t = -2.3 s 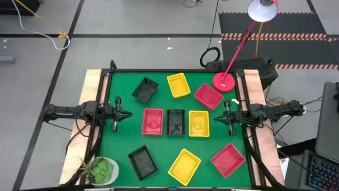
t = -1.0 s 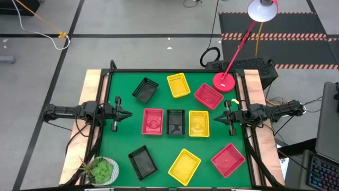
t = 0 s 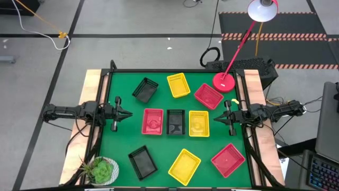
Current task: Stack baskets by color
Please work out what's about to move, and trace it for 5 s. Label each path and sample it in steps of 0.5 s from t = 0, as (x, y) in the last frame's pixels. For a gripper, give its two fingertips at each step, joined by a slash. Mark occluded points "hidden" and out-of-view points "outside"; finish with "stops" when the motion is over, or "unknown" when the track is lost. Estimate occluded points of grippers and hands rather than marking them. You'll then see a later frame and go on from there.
robot's left gripper: (132, 115)/(132, 116) (132, 115)/(132, 116) (132, 115)/(132, 116) (132, 115)/(132, 116) (132, 115)/(132, 116) (132, 115)/(132, 116) (132, 115)/(132, 116) (132, 114)/(132, 116) (132, 114)/(132, 116) (127, 109)/(127, 110) (120, 97)/(120, 99)
robot's right gripper: (213, 121)/(213, 121) (213, 121)/(213, 121) (213, 121)/(213, 121) (213, 121)/(213, 121) (219, 116)/(219, 116) (225, 109)/(225, 109) (229, 102)/(229, 102) (230, 96)/(230, 96) (228, 92)/(228, 92) stops

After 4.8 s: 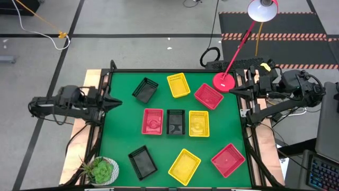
robot's left gripper: (123, 102)/(122, 104) (118, 92)/(118, 93) (119, 88)/(118, 90) (128, 91)/(127, 93) (136, 95)/(136, 97) (143, 98)/(143, 99) (150, 101)/(150, 103) (155, 105)/(155, 107) (162, 112)/(162, 113) (166, 113)/(167, 115) (166, 114)/(167, 115)
robot's right gripper: (228, 93)/(228, 93) (228, 93)/(228, 93) (227, 93)/(227, 93) (215, 93)/(215, 93) (209, 90)/(209, 90) (205, 92)/(205, 92) (208, 92)/(208, 92) (209, 88)/(209, 88) (212, 81)/(212, 81) (216, 87)/(216, 87) (217, 92)/(217, 92)

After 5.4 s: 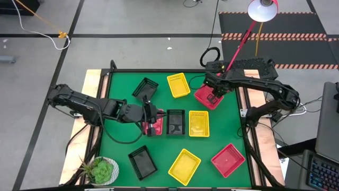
pink plastic basket: (209, 97) (209, 97) (209, 97) (209, 97) (208, 96) (208, 95) (209, 93) (207, 90) (201, 93) (193, 98) (188, 101)
robot's left gripper: (166, 114)/(167, 115) (167, 113)/(167, 115) (167, 113)/(167, 115) (167, 113)/(167, 115) (167, 113)/(167, 115) (167, 113)/(167, 115) (168, 113)/(168, 115) (168, 113)/(168, 115) (168, 112)/(168, 114) (169, 113)/(169, 121) (181, 114)/(179, 120)
robot's right gripper: (217, 93)/(219, 91) (216, 92)/(219, 89) (216, 94)/(219, 91) (216, 95)/(218, 93) (217, 94)/(217, 94) (216, 93)/(217, 93) (219, 90)/(219, 90) (217, 87)/(217, 87) (209, 92)/(209, 92) (200, 97)/(200, 97) (198, 97)/(198, 97)

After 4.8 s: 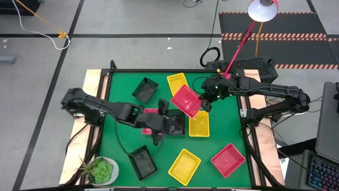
pink plastic basket: (188, 101) (188, 101) (188, 101) (187, 101) (187, 102) (187, 105) (187, 109) (187, 113) (186, 117) stops
robot's left gripper: (176, 115)/(174, 122) (182, 108)/(179, 113) (181, 107)/(179, 110) (180, 108)/(179, 109) (181, 105)/(179, 109) (181, 108)/(180, 111) (182, 98)/(181, 105) (184, 96)/(184, 105) (185, 99)/(184, 107) (183, 103)/(182, 109) (183, 105)/(182, 110)
robot's right gripper: (198, 98)/(198, 98) (198, 98)/(198, 98) (198, 97)/(198, 97) (198, 97)/(198, 97) (198, 97)/(198, 97) (198, 97)/(198, 97) (196, 101)/(196, 101) (196, 108)/(196, 108) (194, 112)/(194, 111) stops

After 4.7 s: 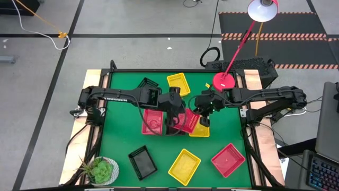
pink plastic basket: (185, 119) (184, 119) (184, 119) (183, 118) (178, 115) (162, 112) (154, 112) (157, 117) (159, 117) (157, 118) (155, 118)
robot's left gripper: (183, 105)/(182, 110) (184, 104)/(183, 109) (183, 105)/(183, 108) (183, 108)/(183, 109) (175, 105)/(175, 106) (153, 101)/(153, 102) (142, 107)/(142, 107) (146, 115)/(146, 115) (147, 116)/(147, 116) (141, 118)/(141, 118) (144, 120)/(145, 121)
robot's right gripper: (192, 113)/(192, 113) (192, 112)/(192, 112) (191, 112)/(191, 112) (189, 112)/(189, 110) (191, 112)/(192, 103) (199, 114)/(201, 105) (196, 126)/(197, 118) (196, 127)/(197, 118) (198, 132)/(198, 122) (197, 129)/(198, 119) (197, 129)/(198, 119)

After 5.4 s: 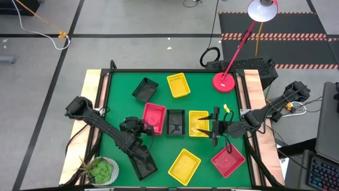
robot's left gripper: (143, 119)/(143, 119) (144, 120)/(145, 120) (143, 121)/(144, 121) (141, 122)/(146, 122) (139, 116)/(144, 117) (141, 110)/(146, 114) (142, 112)/(145, 117) (140, 115)/(141, 122) (144, 120)/(144, 127) (144, 119)/(145, 126) (144, 123)/(144, 129)
robot's right gripper: (197, 129)/(198, 119) (197, 129)/(198, 119) (197, 129)/(198, 120) (197, 129)/(198, 120) (197, 130)/(198, 121) (197, 130)/(198, 121) (196, 130)/(198, 121) (196, 130)/(197, 121) (193, 131)/(195, 123) (188, 126)/(191, 117) (174, 122)/(176, 113)

